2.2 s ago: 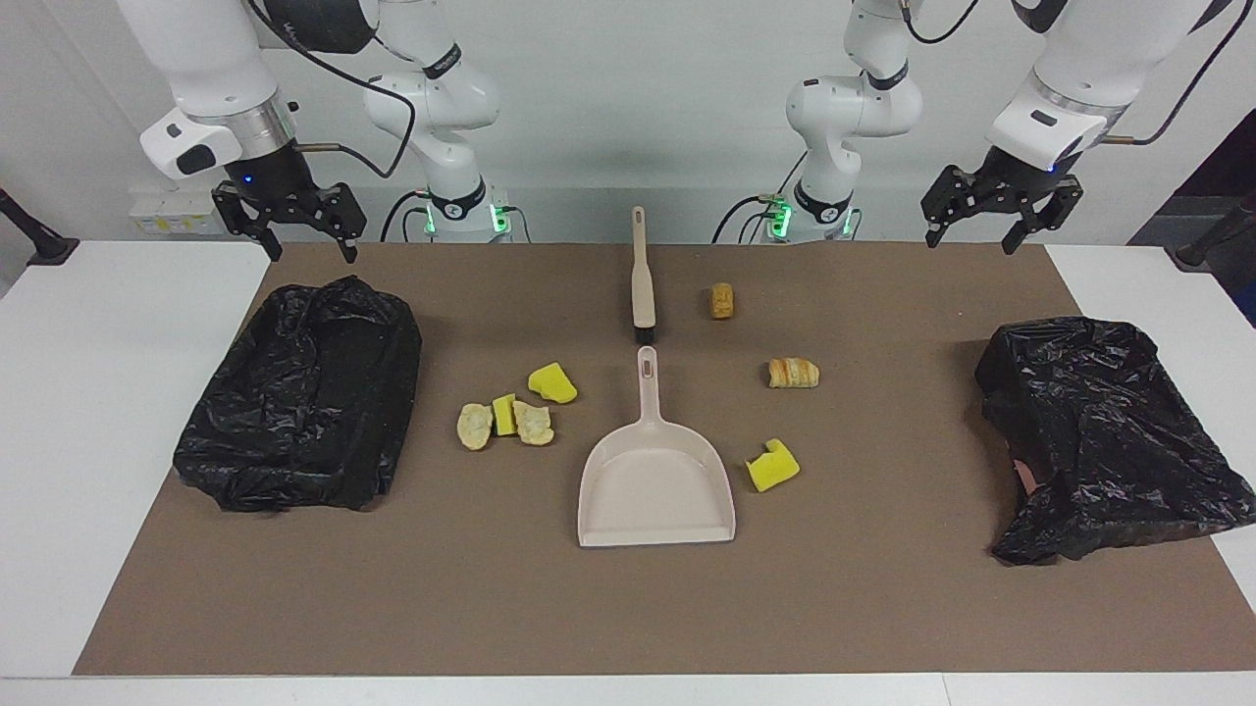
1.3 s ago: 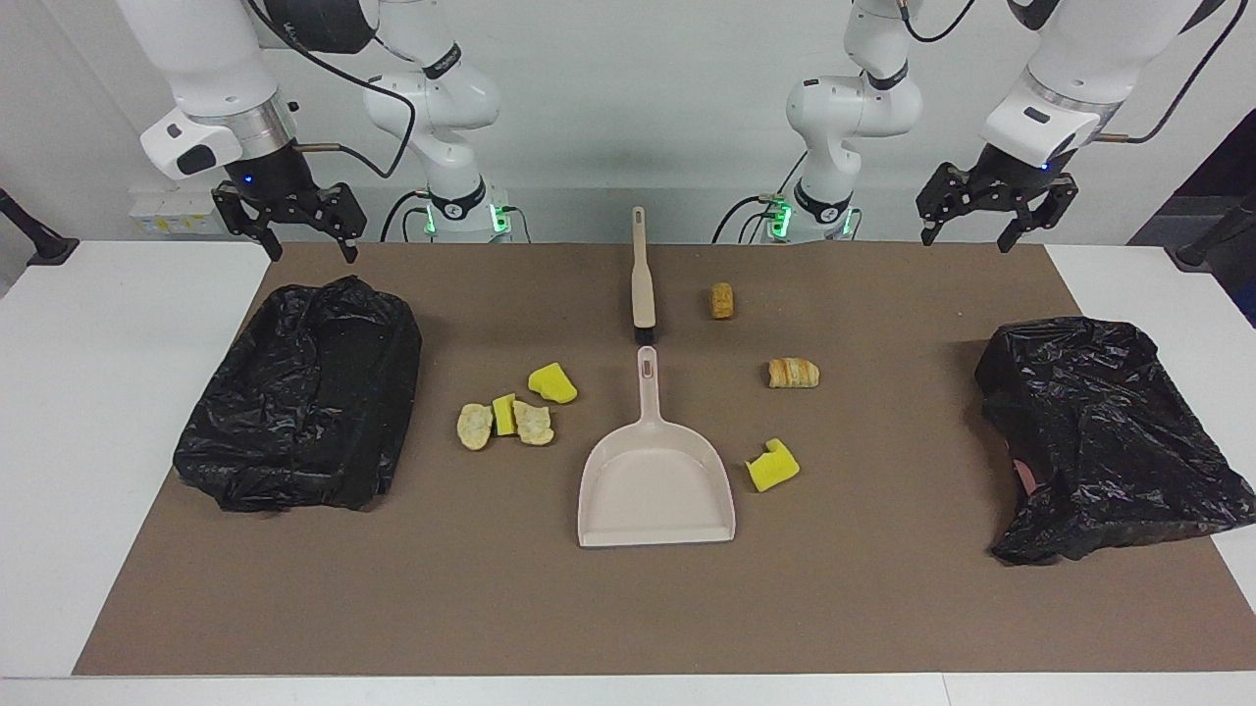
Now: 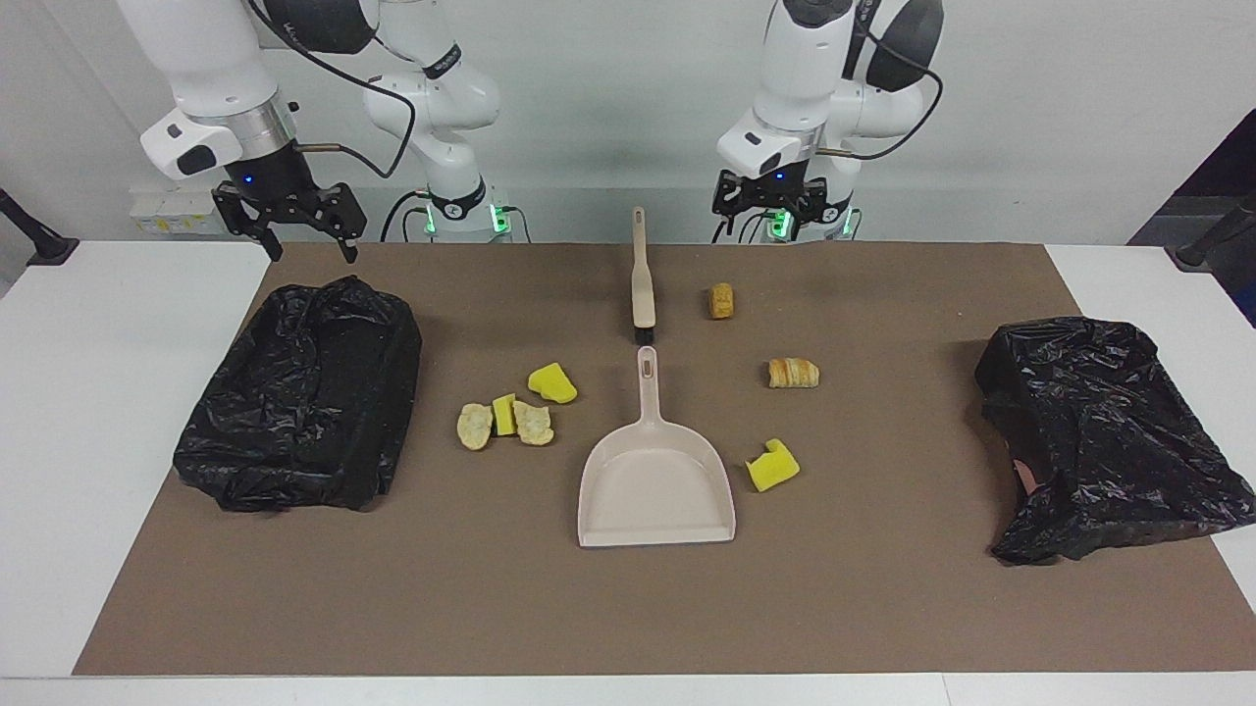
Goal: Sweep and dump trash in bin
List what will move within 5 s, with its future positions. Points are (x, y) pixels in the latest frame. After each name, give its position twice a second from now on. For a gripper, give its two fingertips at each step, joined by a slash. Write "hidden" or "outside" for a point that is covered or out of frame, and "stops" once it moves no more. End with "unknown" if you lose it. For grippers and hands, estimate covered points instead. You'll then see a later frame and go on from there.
beige hand brush: (642, 280) (642, 280) (642, 280) (642, 280) (651, 288) (703, 322) (758, 371) (795, 428) (829, 477) stops
robot's left gripper: (729, 232)/(788, 237) (653, 229)/(702, 233) (624, 237)/(669, 241) (621, 241)/(655, 245) (637, 245)/(649, 246) (700, 275)/(713, 276) (783, 333)/(799, 337) (865, 419)/(879, 429) (878, 447)/(888, 460) (883, 463)/(891, 476) (885, 467)/(892, 481)
robot's right gripper: (280, 256)/(349, 258) (280, 256)/(349, 258) (280, 256)/(350, 258) (282, 256)/(351, 258) (282, 255)/(351, 257) (292, 255)/(361, 256) (433, 319)/(497, 322) (566, 363)/(624, 367) (615, 391)/(669, 395) (624, 399)/(664, 400) (630, 395)/(648, 395)

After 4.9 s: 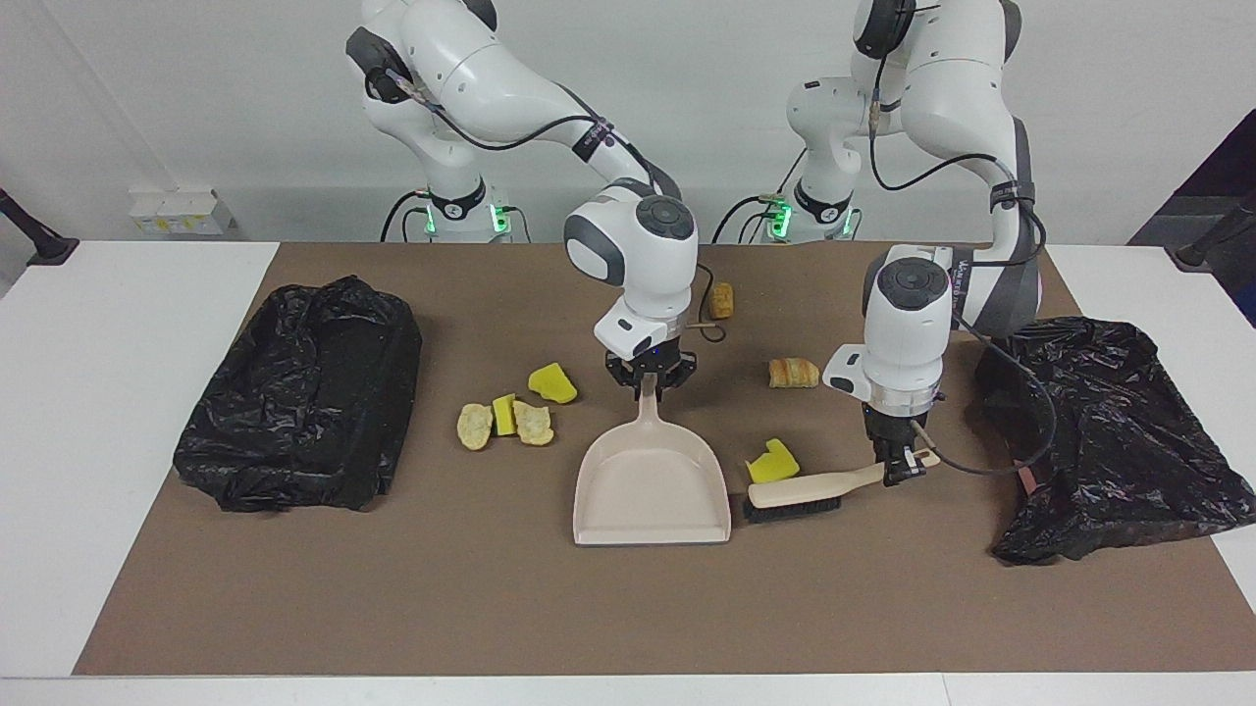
beige hand brush: (832, 486) (831, 457) (833, 384) (852, 369) (870, 373) (860, 358) (817, 347) (747, 322) (705, 293) (725, 280) (746, 273)
beige dustpan: (652, 469) (652, 441) (644, 366) (633, 331) (628, 337) stops
yellow sponge piece: (773, 465) (774, 440) (776, 380) (772, 382) (773, 382) (773, 382) (770, 382) (718, 376) (659, 369) (642, 371) (644, 369)
striped croissant piece: (793, 373) (792, 368) (789, 355) (789, 355) (789, 355) (789, 355) (776, 351) (730, 338) (684, 331) (665, 333) (665, 329)
robot's left gripper: (885, 468)/(893, 482) (883, 430)/(889, 443) (877, 367)/(881, 380) (893, 336)/(904, 346) (889, 328)/(904, 332) (853, 308)/(867, 308) (784, 295)/(797, 295) (716, 274)/(729, 275) (666, 240)/(679, 243) (707, 226)/(722, 226) (722, 219)/(736, 216)
robot's right gripper: (633, 397)/(651, 397) (608, 362)/(626, 357) (588, 300)/(602, 292) (567, 293)/(575, 281) (563, 316)/(567, 303) (571, 329)/(573, 316) stops

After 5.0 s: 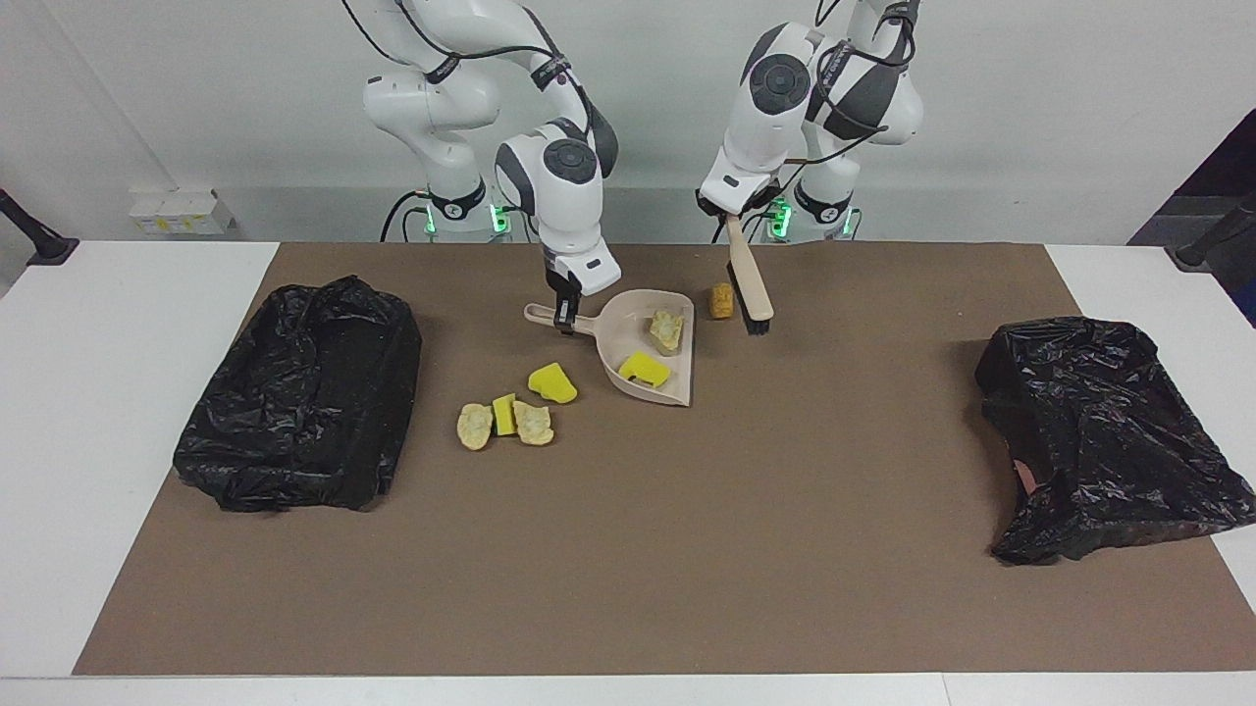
beige hand brush: (746, 273) (757, 275) (731, 271) (706, 292) (684, 302) (679, 303) (717, 312) (724, 318) (688, 290) (666, 272) (661, 264)
beige dustpan: (630, 341) (630, 341) (630, 338) (630, 337) (630, 337) (630, 337) (627, 340) (580, 345) (451, 345) (352, 340) (290, 335)
yellow sponge piece: (644, 369) (644, 369) (645, 365) (646, 365) (645, 364) (638, 361) (634, 361) (583, 367) (439, 372) (348, 366) (299, 362)
striped croissant piece: (665, 329) (665, 329) (665, 326) (662, 326) (633, 333) (624, 333) (621, 334) (572, 337) (438, 333) (350, 327) (298, 323)
small brown bread roll: (722, 300) (722, 300) (717, 302) (693, 317) (664, 330) (652, 331) (649, 332) (604, 337) (473, 337) (385, 332) (334, 330)
robot's left gripper: (721, 219)/(735, 216) (727, 229)/(739, 225) (696, 237)/(706, 231) (664, 260)/(674, 255) (649, 263)/(661, 261) (672, 253)/(685, 252) (698, 268)/(712, 267) (705, 273)/(719, 271) (674, 251)/(688, 250) (644, 223)/(657, 222) (647, 226)/(660, 226)
robot's right gripper: (568, 334)/(571, 320) (568, 334)/(570, 321) (568, 333)/(570, 320) (568, 333)/(570, 320) (568, 333)/(569, 320) (567, 333)/(569, 320) (565, 333)/(567, 320) (512, 332)/(517, 318) (362, 324)/(373, 310) (187, 306)/(202, 292) (171, 307)/(178, 290)

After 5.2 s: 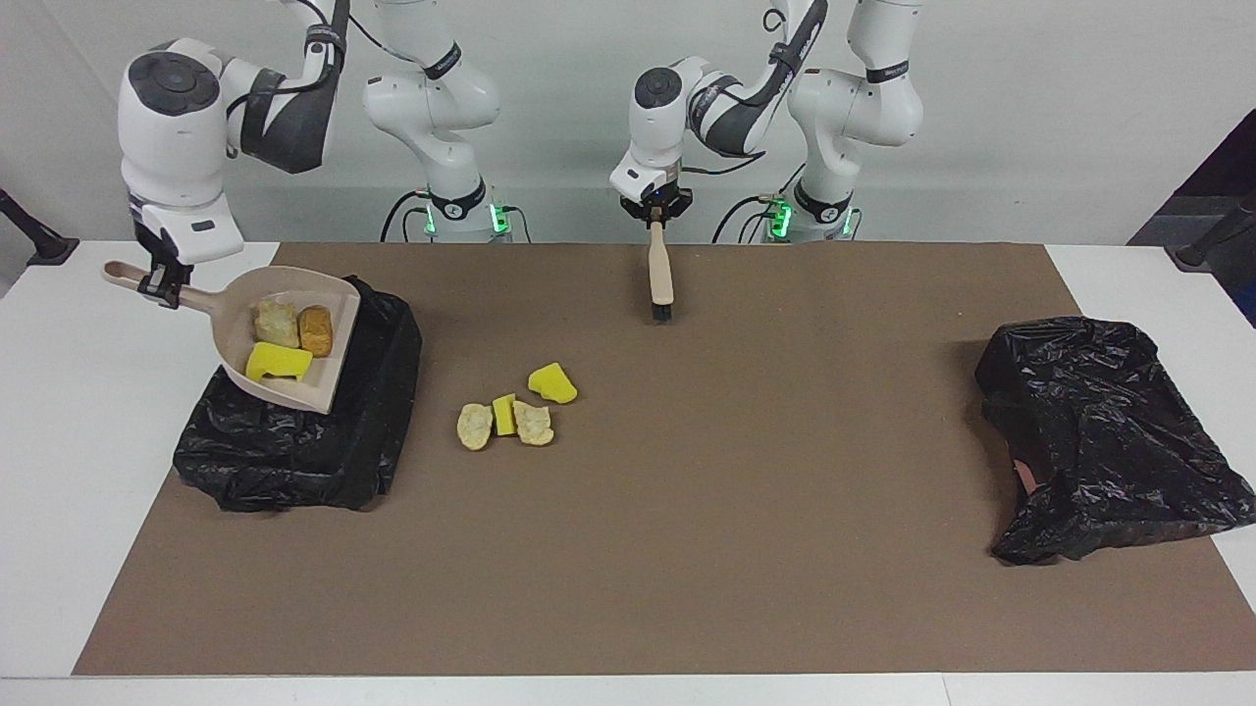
beige dustpan: (265, 333) (251, 324) (249, 283) (340, 267) (477, 306) (524, 324) (534, 328) (560, 376) (599, 447) (676, 456) (685, 457)
yellow sponge piece: (279, 361) (339, 383) stops
striped croissant piece: (277, 322) (353, 343) (337, 344) (326, 345) stops
small brown bread roll: (314, 329) (375, 324) stops
robot's left gripper: (647, 227)/(659, 227) (639, 229)/(662, 228) (639, 250)/(687, 250) (766, 302)/(824, 307) (881, 265)/(955, 272) (914, 234)/(991, 239) (925, 232)/(1001, 237) (929, 229)/(1004, 235) (932, 227)/(1008, 233) (935, 225)/(1011, 231) (932, 240)/(1007, 247)
robot's right gripper: (175, 312)/(179, 295) (157, 308)/(160, 289) (146, 227)/(152, 209) (297, 213)/(309, 200) (451, 249)/(469, 242) (451, 249)/(469, 242) (480, 257)/(498, 251) (499, 328)/(518, 322) (594, 364)/(613, 362) (676, 384)/(694, 384) (659, 370)/(709, 369)

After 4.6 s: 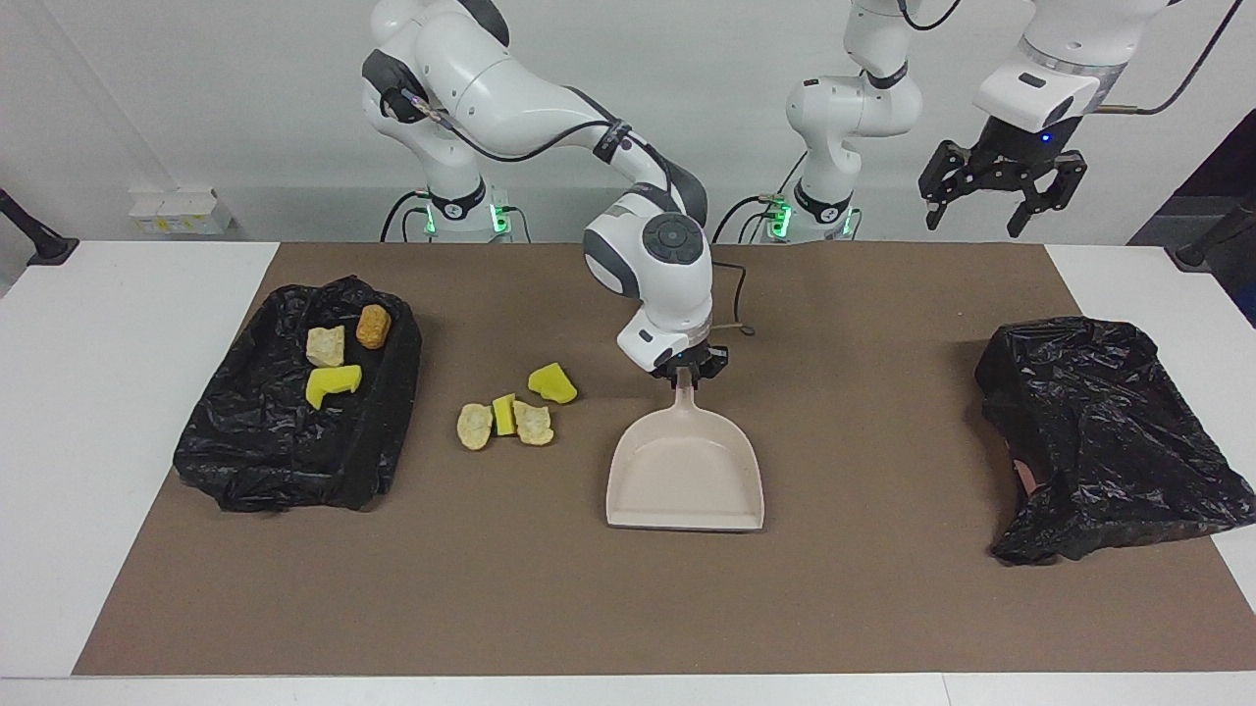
beige hand brush: hidden hidden (653, 261) (653, 261) (653, 261) (656, 264) (649, 258) (584, 272) (482, 339) (461, 368) (461, 392)
beige dustpan: (685, 457) (685, 457) (685, 457) (685, 457) (685, 457) (683, 458) (683, 459) (679, 460) (669, 460) (669, 451) (671, 412)
robot's left gripper: (936, 225)/(1011, 231) (931, 245)/(1006, 251) (841, 321)/(911, 335) (724, 363)/(782, 375) (670, 363)/(722, 372) (676, 368)/(715, 374) (678, 368)/(707, 373) (683, 370)/(702, 373) (692, 369)/(710, 375) (752, 353)/(766, 365) (755, 347)/(763, 362)
robot's right gripper: (675, 386)/(694, 386) (658, 361)/(712, 359) (641, 265)/(693, 262) (639, 238)/(685, 234) (631, 241)/(675, 237) (646, 240)/(660, 239) (641, 230)/(653, 229) (569, 232)/(583, 231) (466, 301)/(481, 301) (415, 372)/(431, 371) (444, 363)/(458, 362)

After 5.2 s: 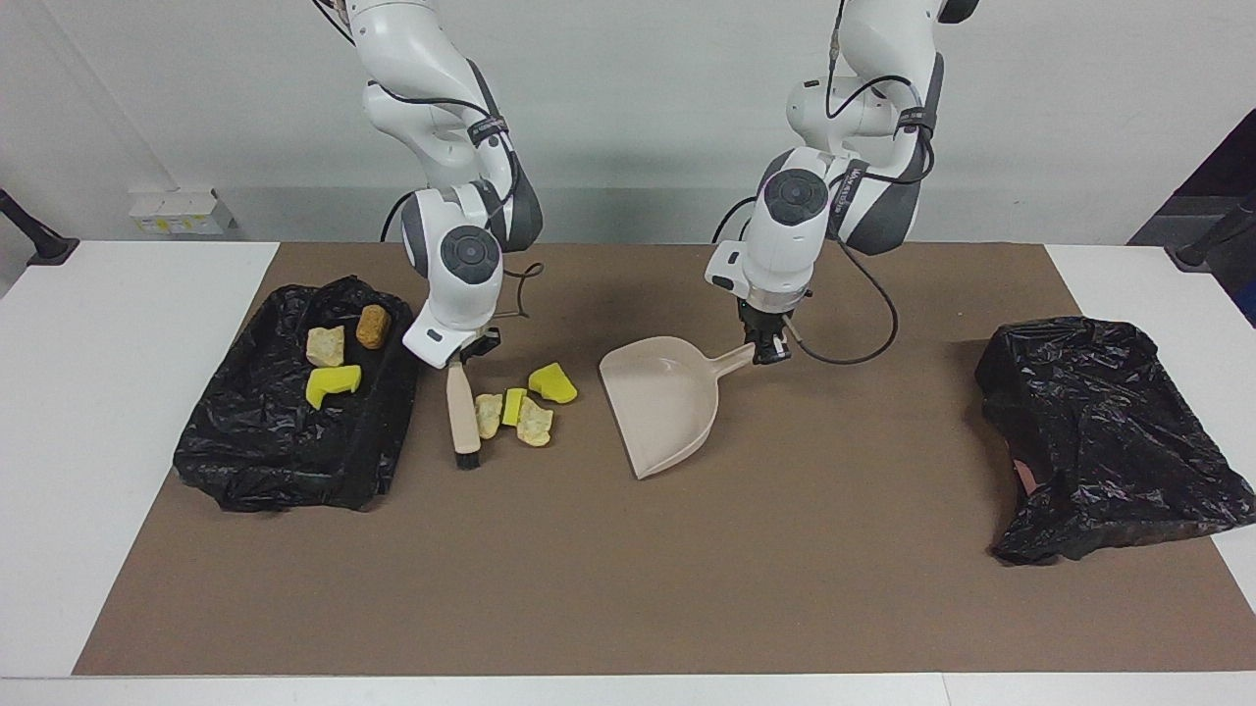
beige hand brush: (461, 402) (530, 382) (599, 361) (610, 336) (622, 281) (646, 277) stops
beige dustpan: (671, 396) (666, 390) (662, 384) (667, 383) (703, 392) (849, 366) (987, 360) (1123, 355) (1173, 371) (1191, 376) (1219, 362)
yellow sponge piece: (552, 382) (606, 374) (660, 365) (684, 374) (722, 386) (863, 359) (998, 346) (1133, 334) (1194, 347) (1179, 360) (1139, 374)
yellow and green sponge piece: (514, 406) (576, 385) (638, 363) (663, 365) (701, 374) (841, 347) (973, 338) (1104, 330) (1154, 347) (1139, 357) (1089, 362)
pale oval pastry piece: (487, 414) (554, 391) (621, 369) (645, 365) (679, 376) (816, 347) (950, 343) (1084, 341) (1117, 358) (1066, 381) (1055, 388)
pale ridged pastry piece: (534, 422) (587, 418) (641, 414) (649, 408) (683, 419) (827, 396) (981, 391) (1136, 389) (1167, 399) (1133, 418) (1106, 418)
robot's left gripper: (744, 344)/(751, 359) (734, 342)/(741, 357) (738, 347)/(743, 362) (766, 360)/(770, 376) (818, 361)/(822, 377) (940, 339)/(947, 356) (1074, 305)/(1088, 320) (1207, 279)/(1228, 292) outside outside outside
robot's right gripper: (457, 359)/(471, 358) (538, 340)/(551, 339) (603, 320)/(616, 317) (590, 277)/(604, 275) (627, 238)/(640, 237) (640, 248)/(652, 248) (636, 252)/(648, 251) (631, 256)/(654, 255) (595, 296)/(644, 293) (468, 363)/(527, 360) (343, 357)/(412, 354)

